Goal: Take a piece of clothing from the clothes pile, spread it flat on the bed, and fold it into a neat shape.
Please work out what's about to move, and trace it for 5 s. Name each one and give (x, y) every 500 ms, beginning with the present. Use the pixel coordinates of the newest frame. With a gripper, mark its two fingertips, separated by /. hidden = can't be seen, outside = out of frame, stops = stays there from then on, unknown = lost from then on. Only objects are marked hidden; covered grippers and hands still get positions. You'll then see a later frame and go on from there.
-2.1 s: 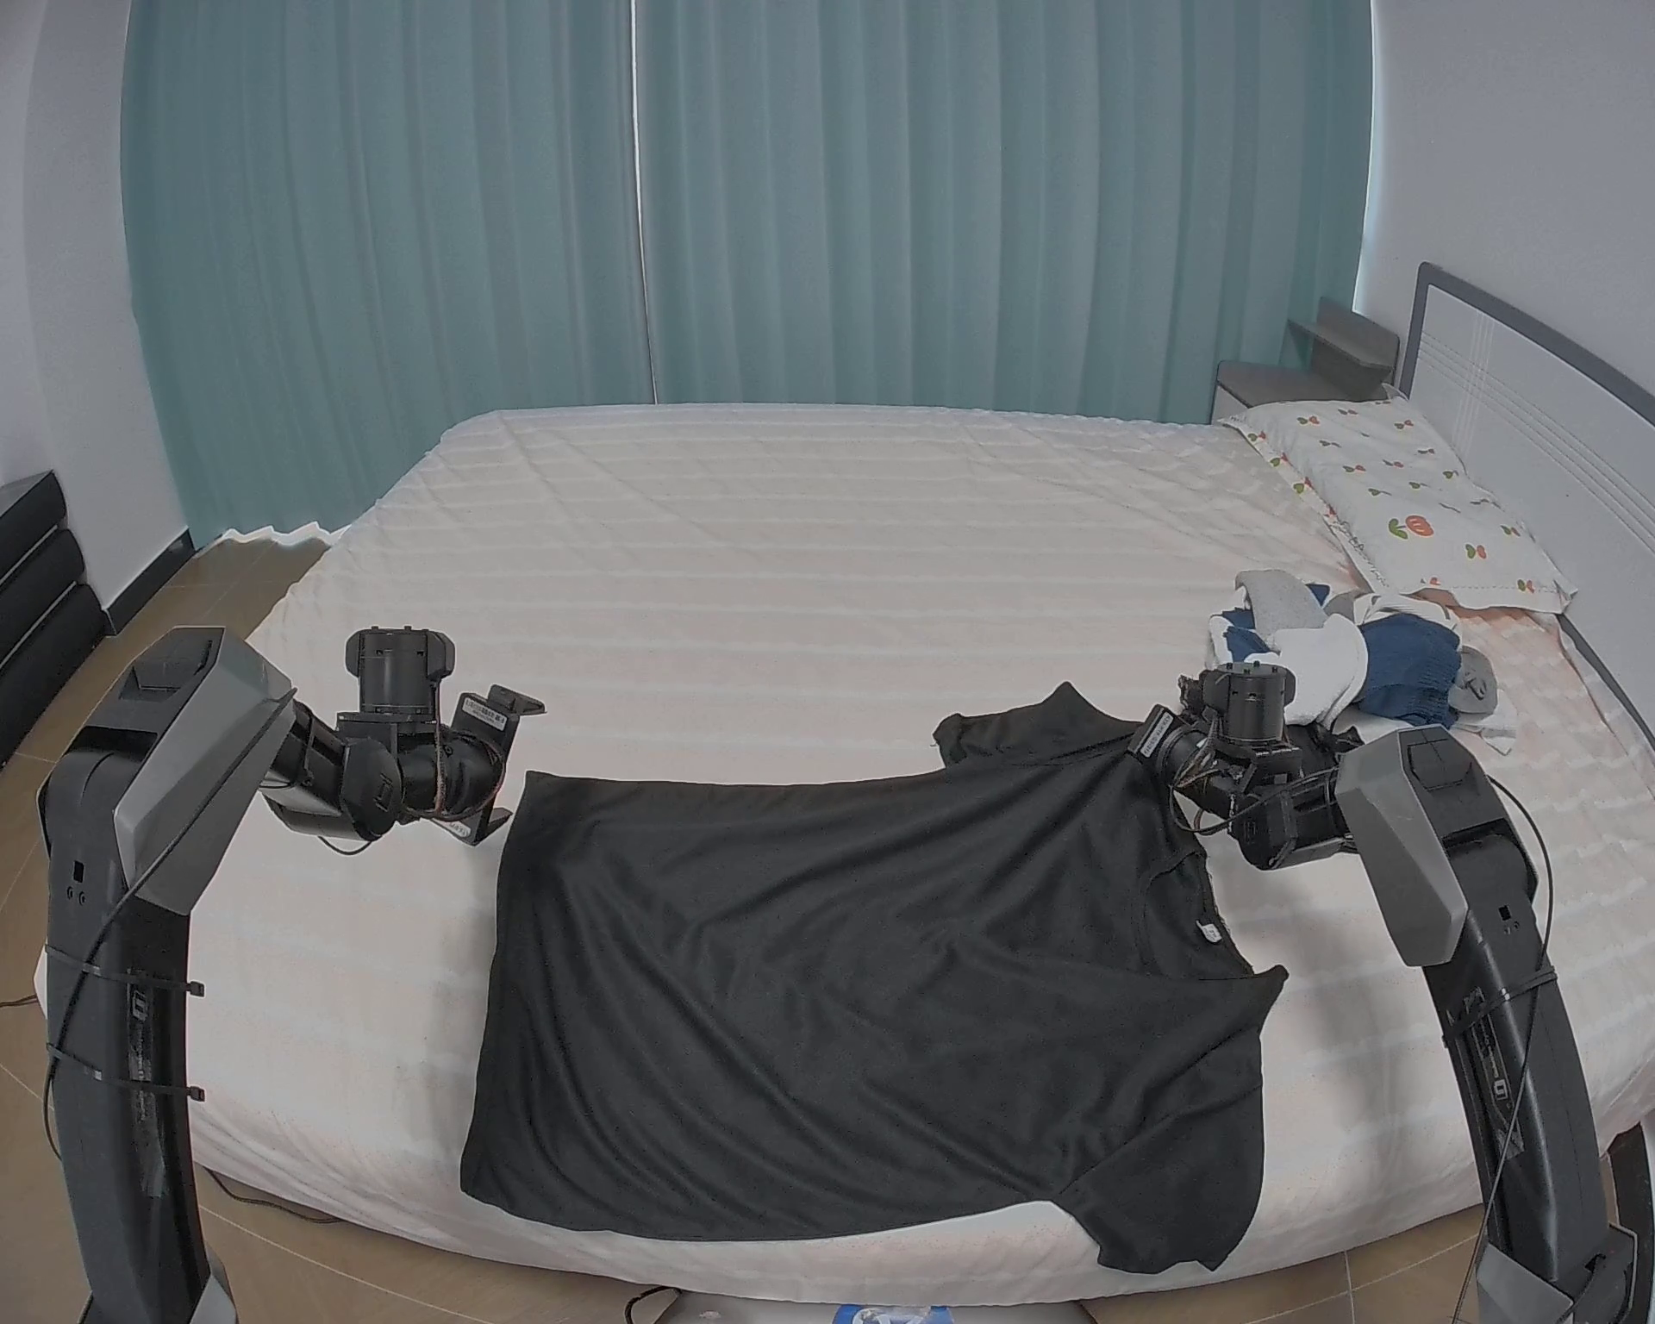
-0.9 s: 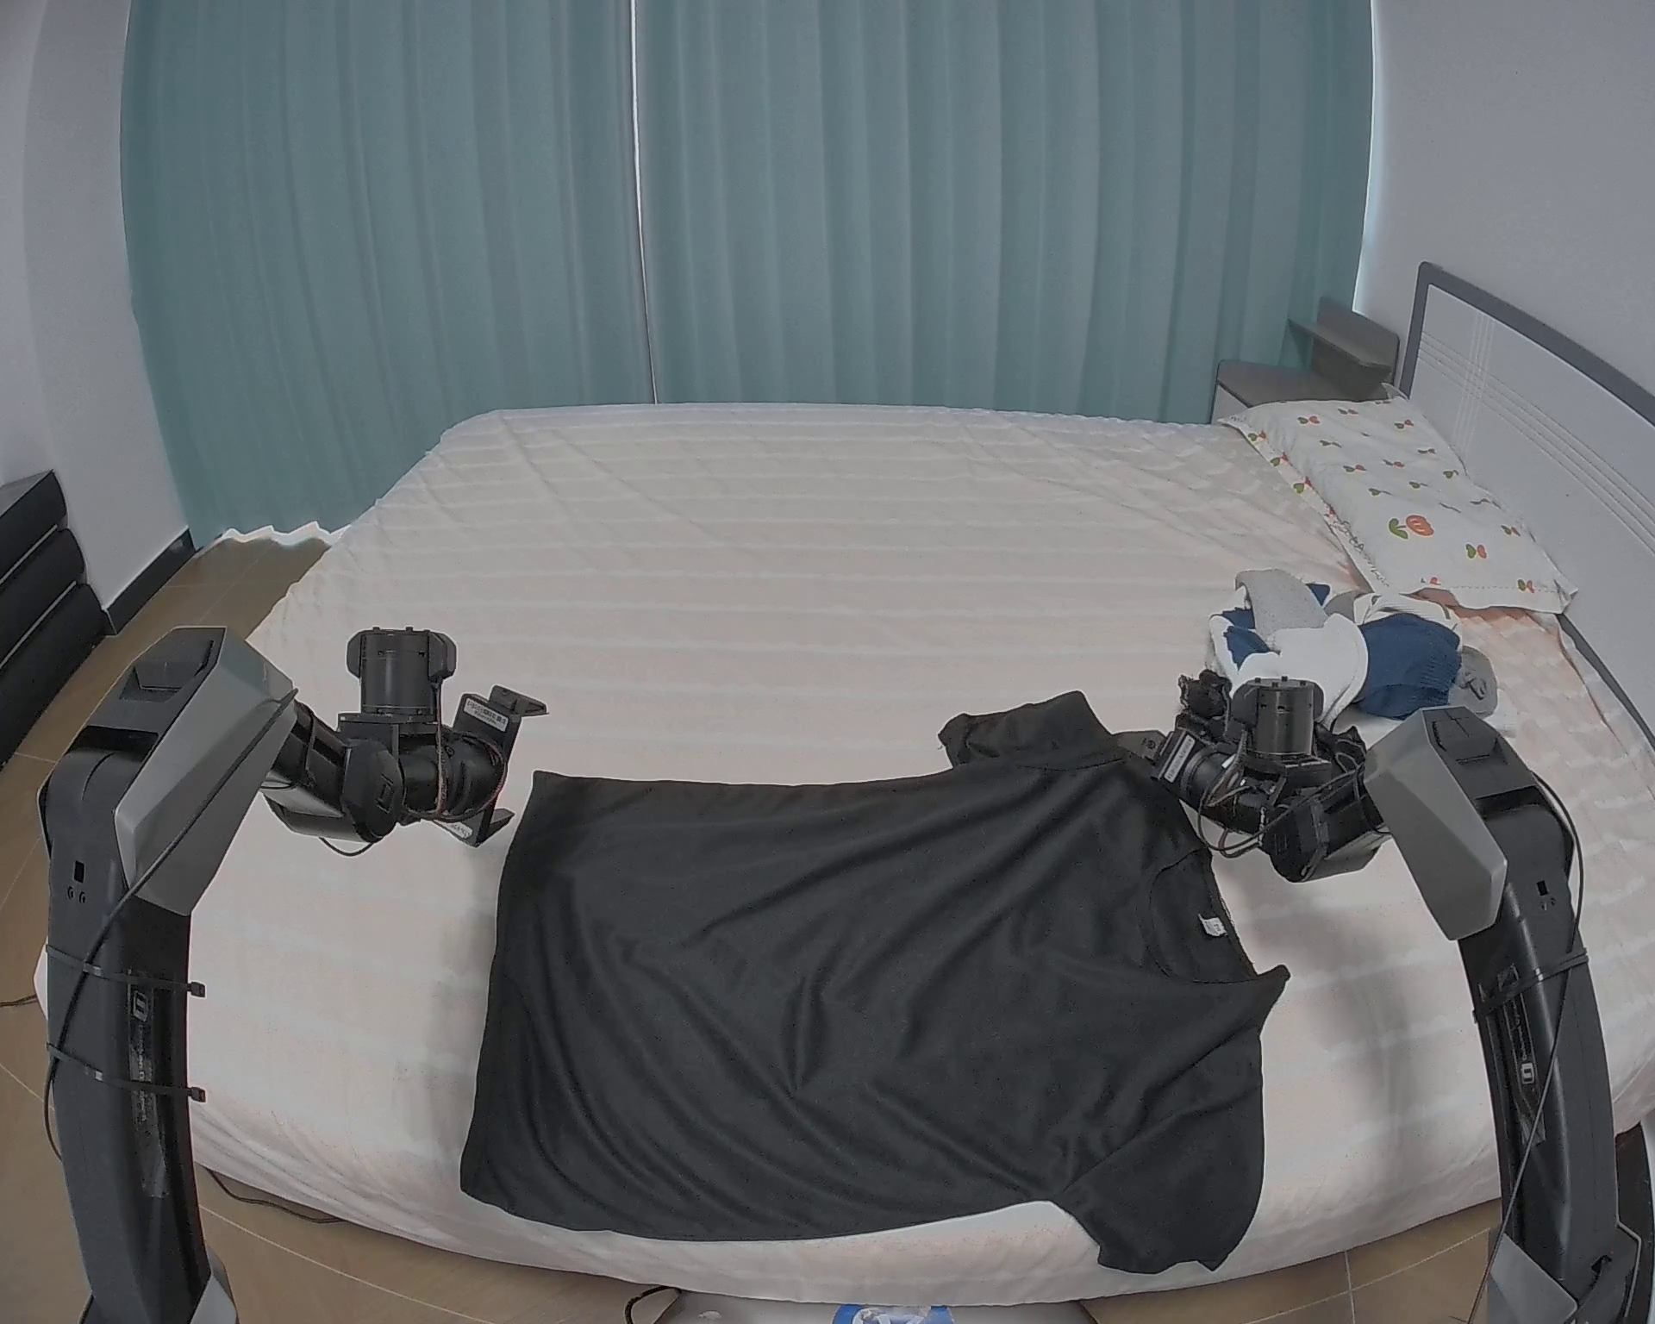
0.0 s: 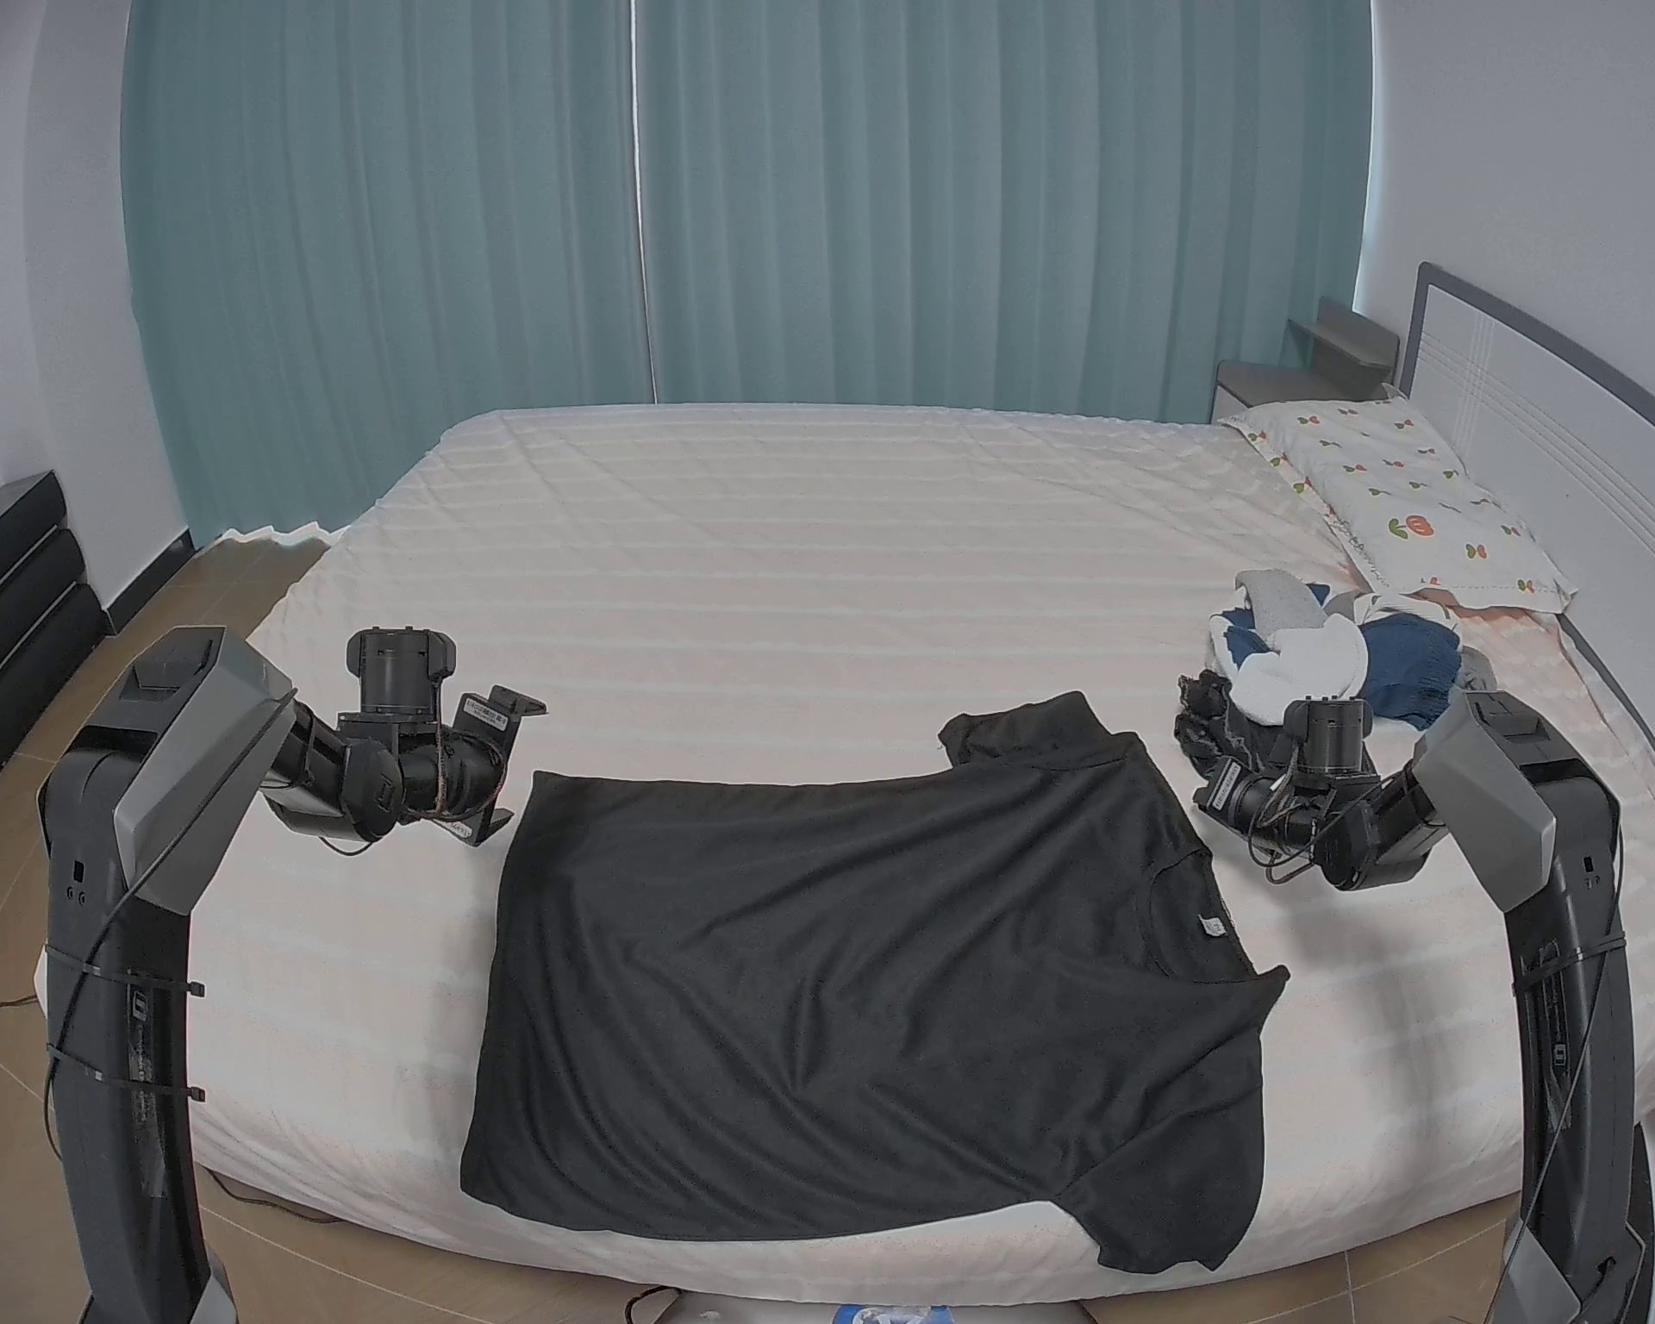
black T-shirt: (887, 993) (887, 993) (887, 993) (886, 987) (885, 980) (879, 931) (879, 905) stops
robot's left gripper: (510, 809)/(542, 710) (510, 808)/(542, 709) (510, 808)/(542, 710) (511, 811)/(542, 712) (517, 816)/(551, 714) (518, 914)/(564, 808) (503, 970)/(552, 864) (504, 979)/(553, 875) (504, 983)/(553, 879) (504, 985)/(553, 881) (498, 1027)/(572, 949)
robot's right gripper: (1200, 786)/(1206, 789) (1138, 772)/(1201, 811) (1186, 791)/(1189, 793) (1157, 761)/(1219, 800) (1215, 808)/(1283, 855) (1257, 916)/(1325, 960) (1217, 975)/(1284, 1005) (1170, 977)/(1223, 993) (1231, 1038)/(1234, 1039) (1238, 1075)/(1261, 1078) (1229, 1031)/(1301, 1053)

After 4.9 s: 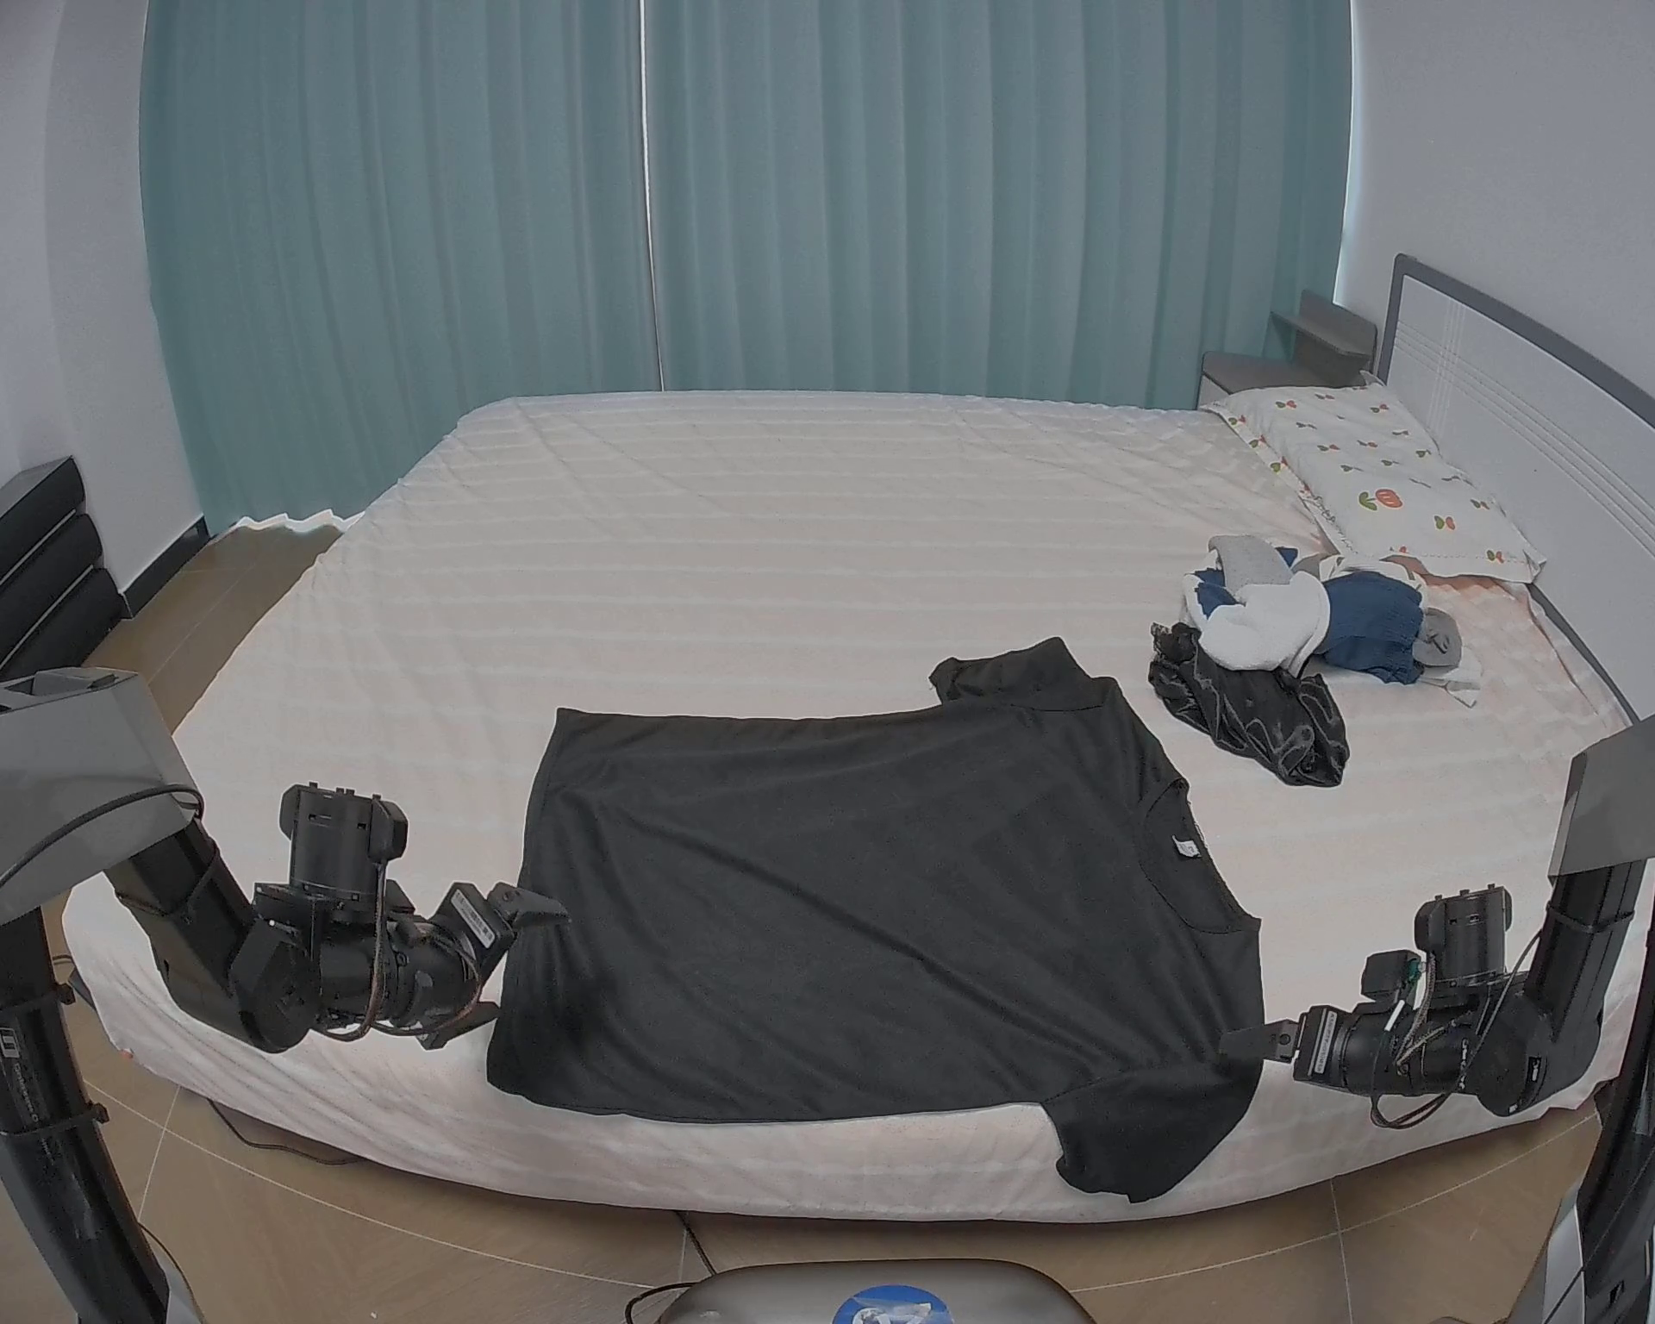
robot's left gripper: (501, 1004)/(565, 914) (478, 1079)/(580, 1043) (478, 1081)/(583, 1057) (494, 1072)/(590, 1051) (520, 1063)/(525, 1061) (527, 1043)/(532, 1040) (530, 1038)/(535, 1035) (530, 1035)/(535, 1033) (530, 1035)/(535, 1032) (525, 1030)/(531, 1027) (526, 1018)/(531, 1015)
robot's right gripper: (1227, 1034)/(1299, 1055) (1228, 1021)/(1297, 1041) (1224, 1052)/(1291, 1074) (1228, 1034)/(1291, 1061) (1227, 1036)/(1290, 1063) (1210, 1039)/(1272, 1064) (1190, 1039)/(1257, 1060) (1191, 1080)/(1263, 1086) (1181, 1096)/(1238, 1096) (1234, 1044)/(1237, 1045) (1226, 951)/(1231, 952)

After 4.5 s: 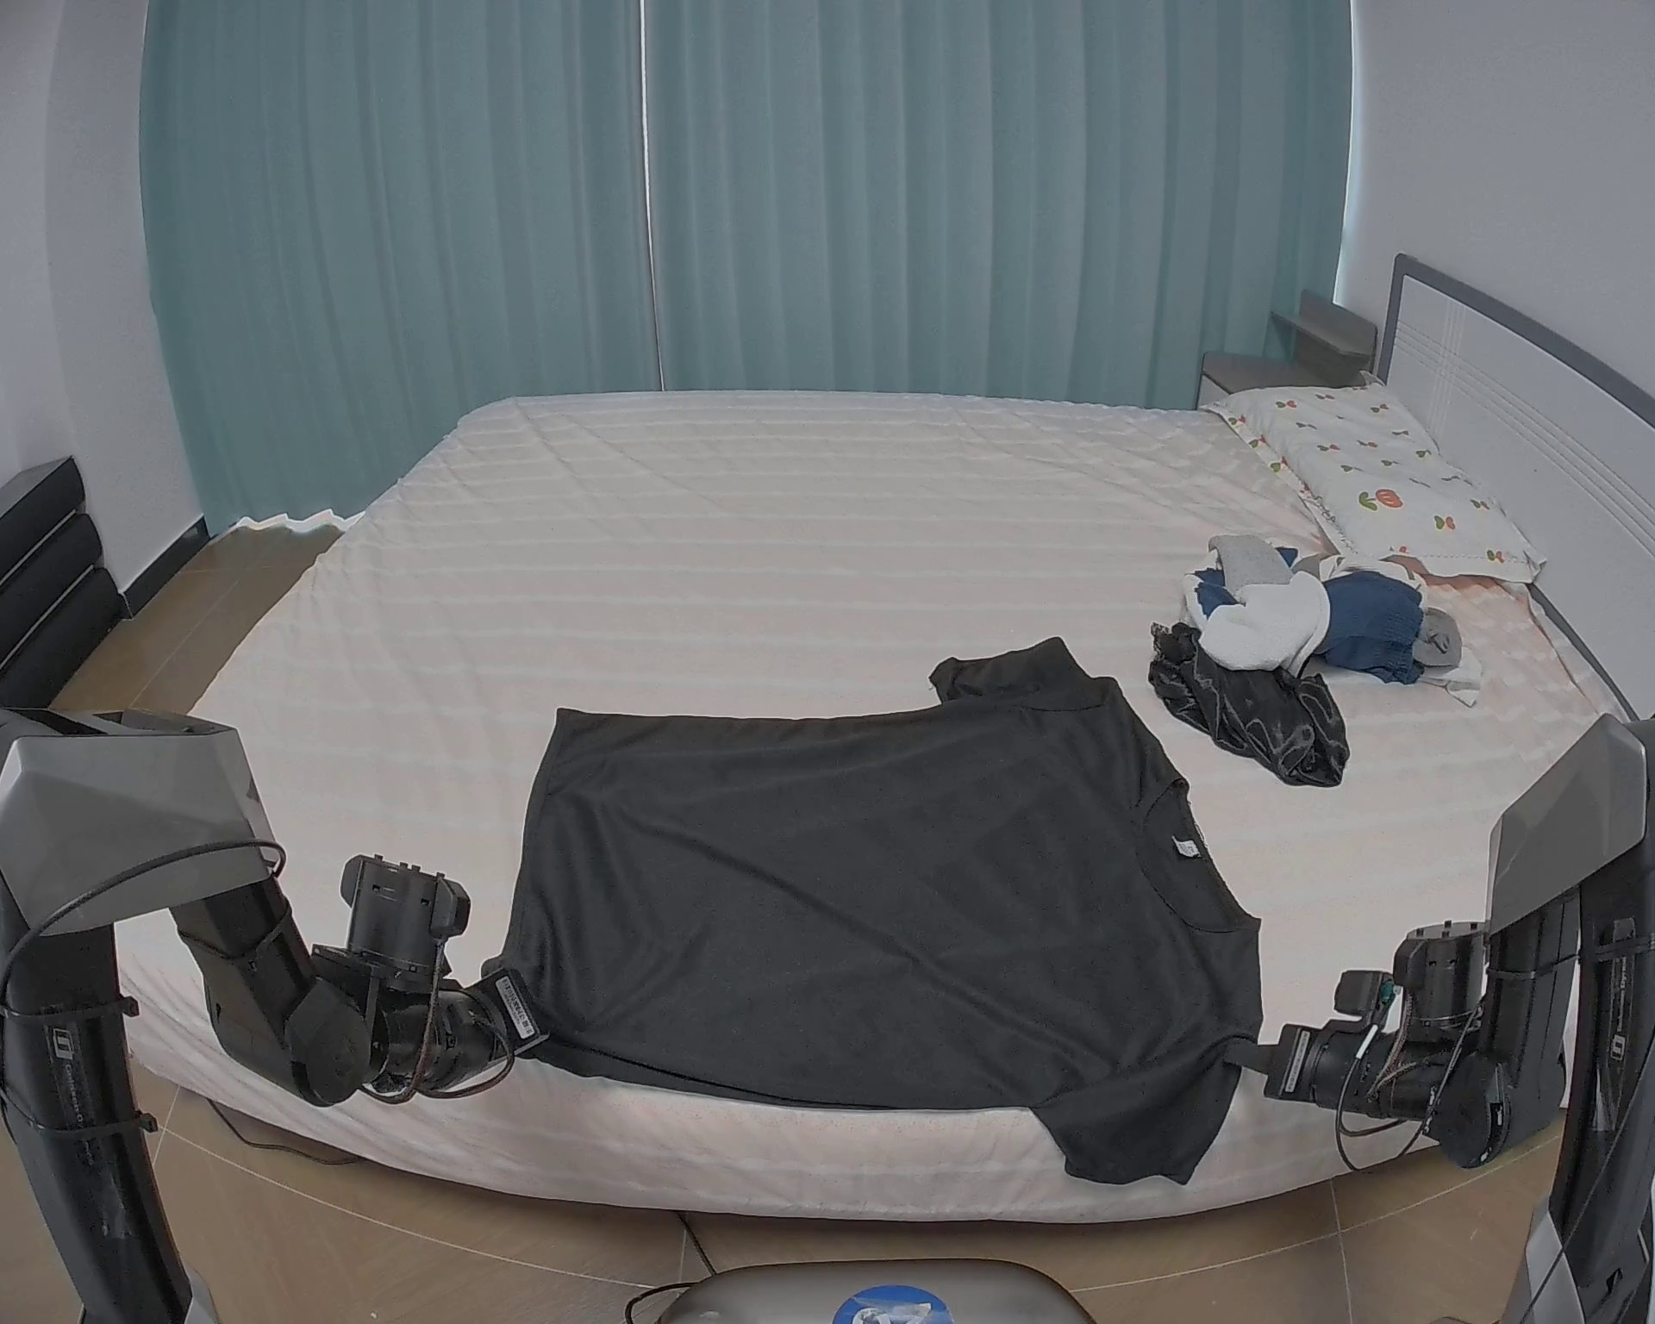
black T-shirt: (890, 905) (890, 898) (890, 891) (890, 890) (890, 890) (890, 890) (891, 888) (890, 896) (885, 910) (880, 942) (887, 924)
robot's left gripper: (525, 1030)/(531, 1027) (526, 1018)/(531, 1015) (529, 1013)/(534, 1010) (528, 1013)/(533, 1009) (529, 1013)/(533, 1009) (529, 1012)/(533, 1008) (519, 1002)/(524, 999) (497, 1002)/(502, 999) (482, 1049)/(488, 1047) (458, 1094)/(464, 1093) (454, 1058)/(460, 1057)
robot's right gripper: (1234, 1044)/(1237, 1045) (1226, 951)/(1231, 952) (1212, 969)/(1263, 991) (1189, 1003)/(1243, 1017) (1201, 1029)/(1258, 1039) (1189, 1017)/(1235, 1024) (1232, 1016)/(1235, 1017) (1274, 1038)/(1277, 1039) (1286, 1102)/(1289, 1102) (1308, 1137)/(1312, 1137) (1312, 1095)/(1314, 1094)

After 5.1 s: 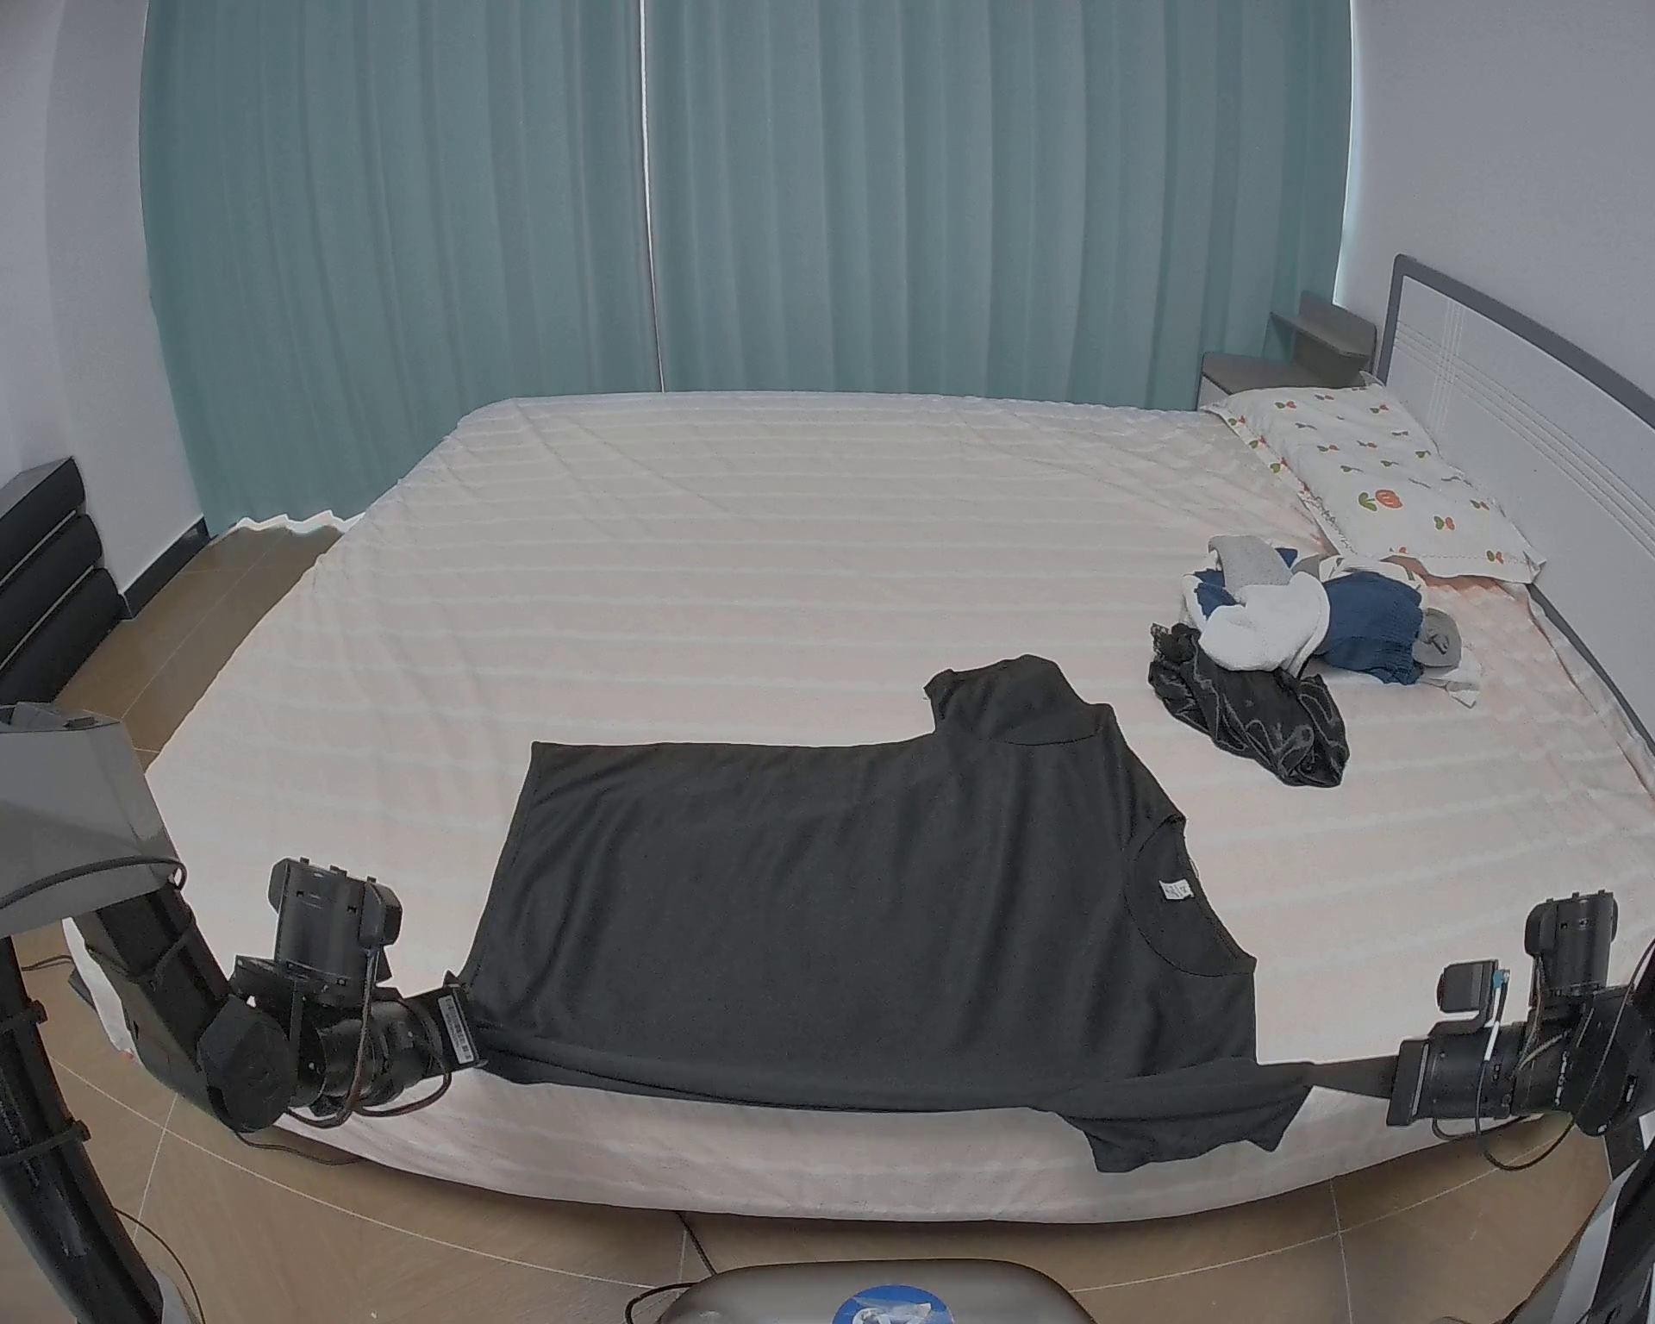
black T-shirt: (890, 918) (888, 900) (887, 883) stops
robot's left gripper: (456, 1035)/(461, 1033) (477, 946)/(482, 944) (512, 898)/(517, 895) (503, 934)/(508, 931) (507, 951)/(513, 948) (478, 962)/(572, 905) (498, 998)/(590, 954) (488, 1002)/(573, 974) (498, 999)/(582, 988) stops
robot's right gripper: (1312, 1068)/(1314, 1067) (1282, 943)/(1285, 944) (1243, 907)/(1246, 908) (1261, 888)/(1264, 889) (1268, 894)/(1271, 895) (1262, 892)/(1264, 893) (1257, 917)/(1259, 918) (1254, 928)/(1256, 929) stops

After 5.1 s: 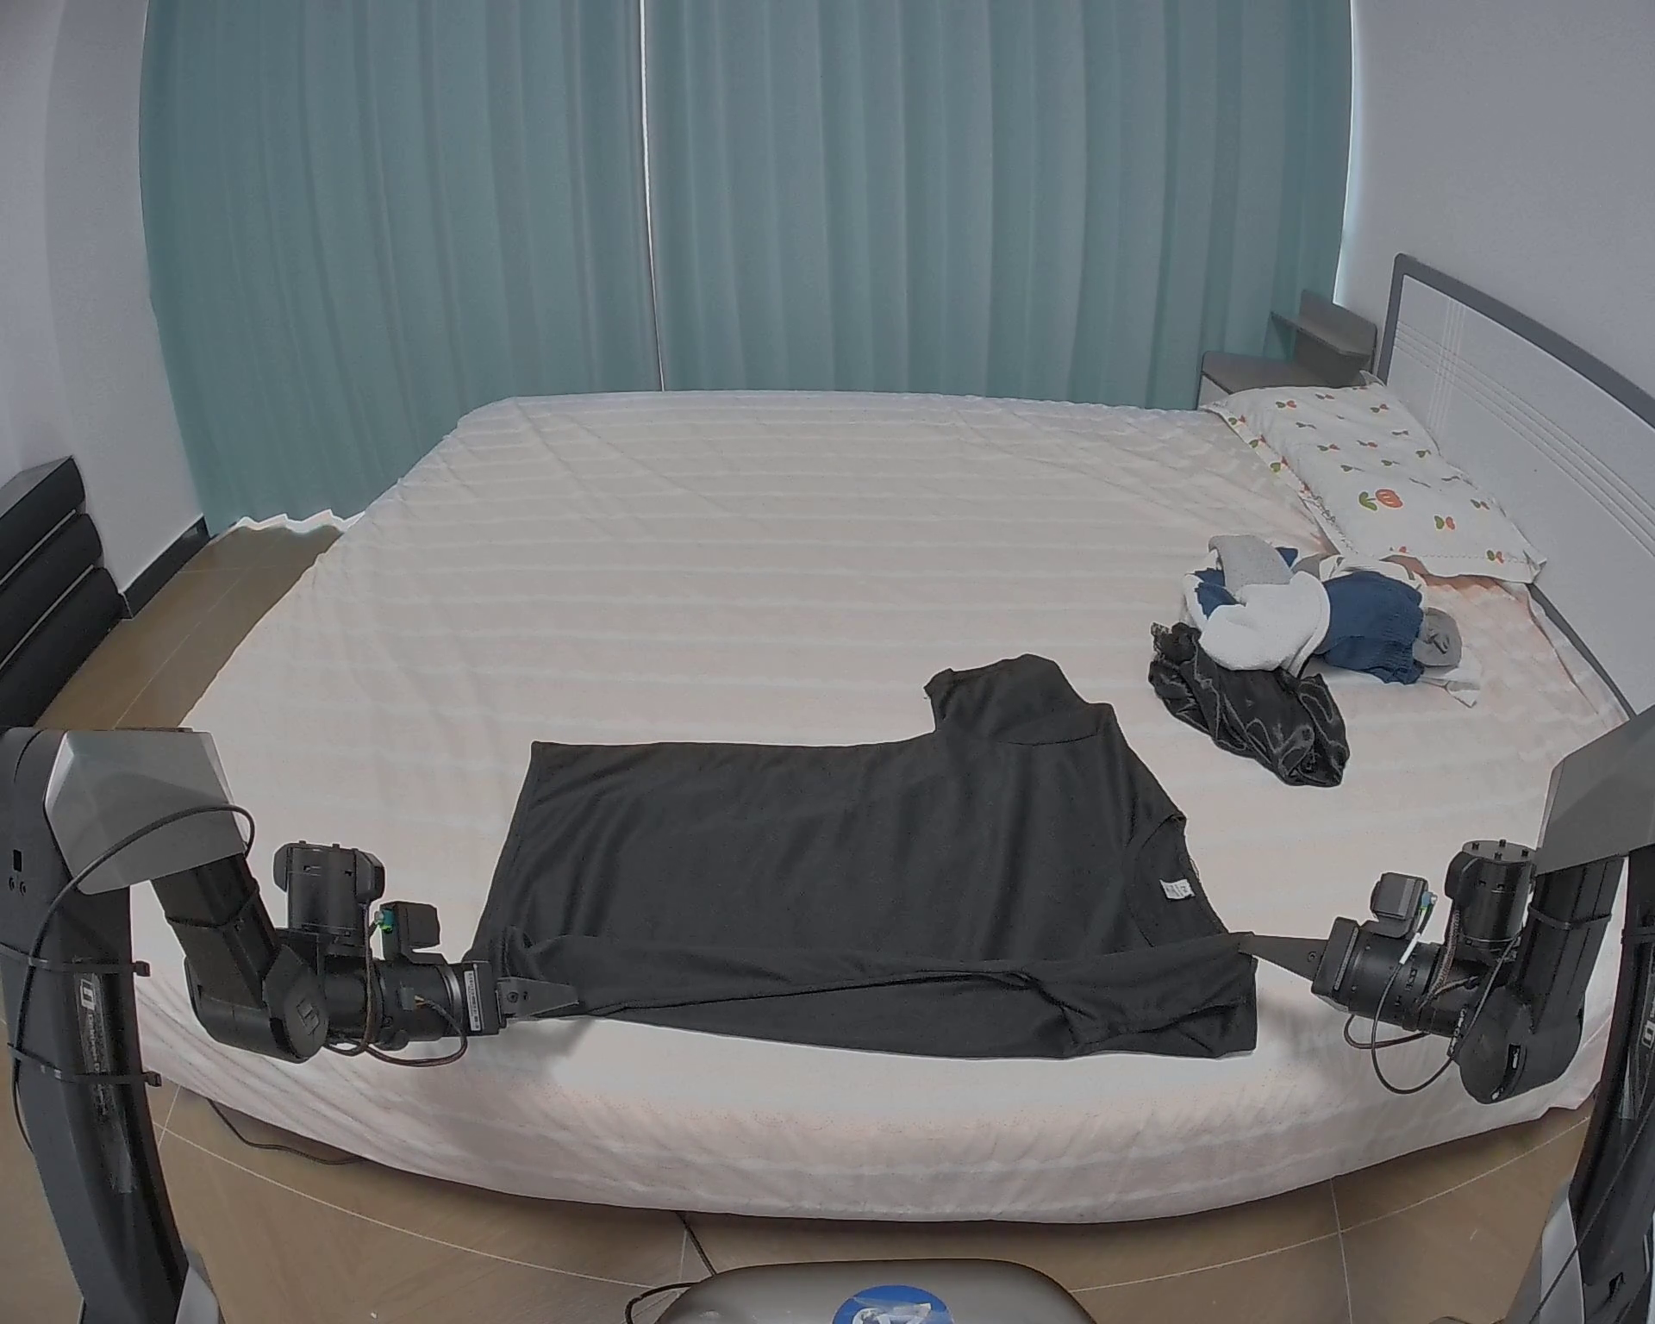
robot's left gripper: (497, 999)/(574, 992) (501, 1012)/(506, 1011) (479, 997)/(484, 995) (457, 984)/(462, 981) (427, 1004)/(433, 1001) (433, 1014)/(439, 1012) (448, 947)/(454, 943) (481, 910)/(486, 906) (495, 896)/(500, 891) (501, 897)/(506, 892) (481, 920)/(538, 865)
robot's right gripper: (1250, 933)/(1252, 934) (1250, 936)/(1252, 937) (1261, 917)/(1263, 919) (1285, 896)/(1286, 897) (1291, 938)/(1293, 939) (1295, 969)/(1297, 969) (1274, 911)/(1276, 911) (1250, 875)/(1252, 875) (1232, 874)/(1234, 875) (1217, 876)/(1219, 878) (1194, 874)/(1233, 897)

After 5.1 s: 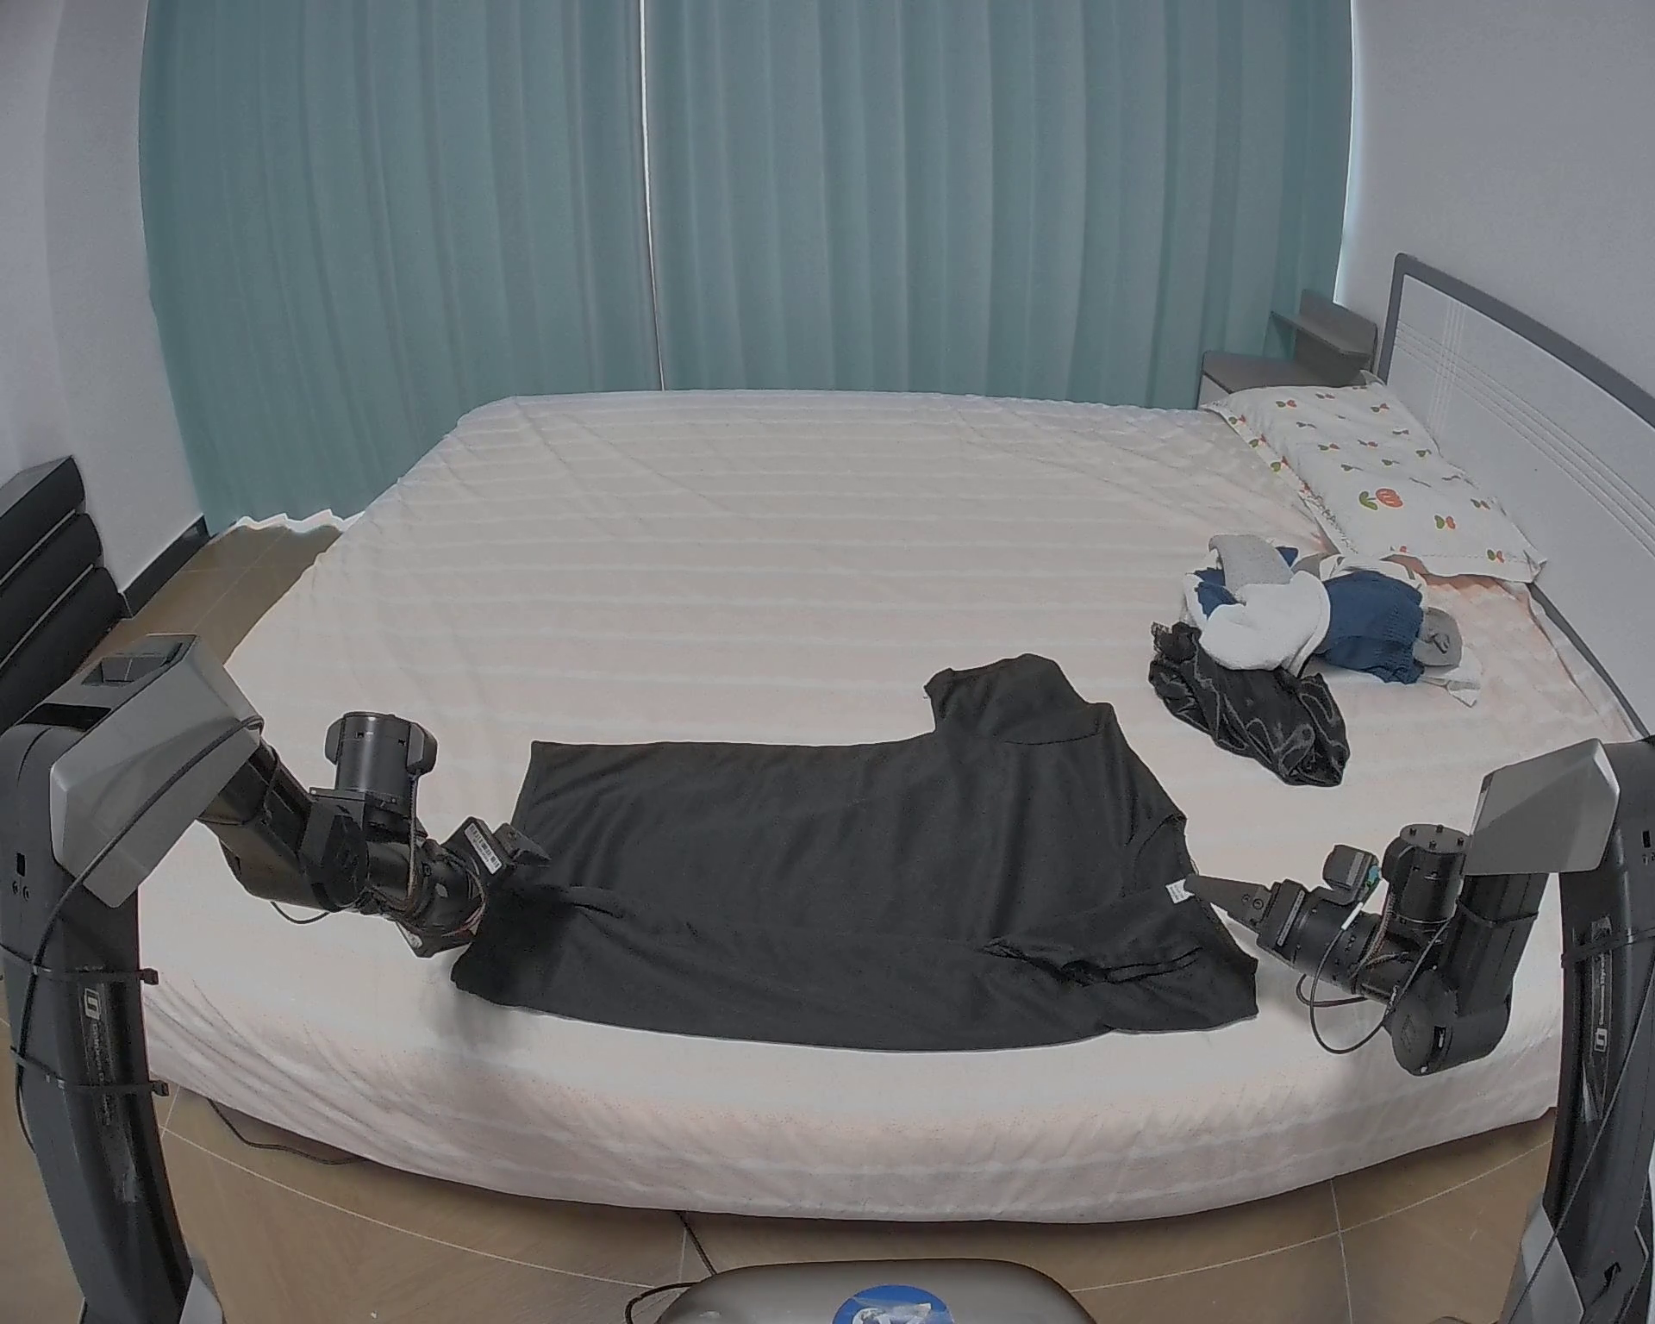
black T-shirt: (872, 879) (872, 884) (869, 941) stops
robot's left gripper: (475, 931)/(546, 860) (468, 923)/(519, 827) (456, 929)/(514, 839) (480, 963)/(542, 880) (505, 999)/(589, 936) (501, 980)/(588, 922) (489, 910)/(555, 828) (489, 914)/(547, 828) (473, 903)/(543, 851) (486, 926)/(556, 883) (493, 941)/(552, 906)
robot's right gripper: (1195, 872)/(1236, 901) (1218, 847)/(1250, 895) (1218, 856)/(1250, 905) (1215, 862)/(1248, 910) (1215, 864)/(1248, 912) (1213, 866)/(1247, 913) (1212, 868)/(1247, 914) (1209, 870)/(1245, 915) (1198, 877)/(1235, 920) (1192, 884)/(1232, 923) (1190, 890)/(1233, 928)

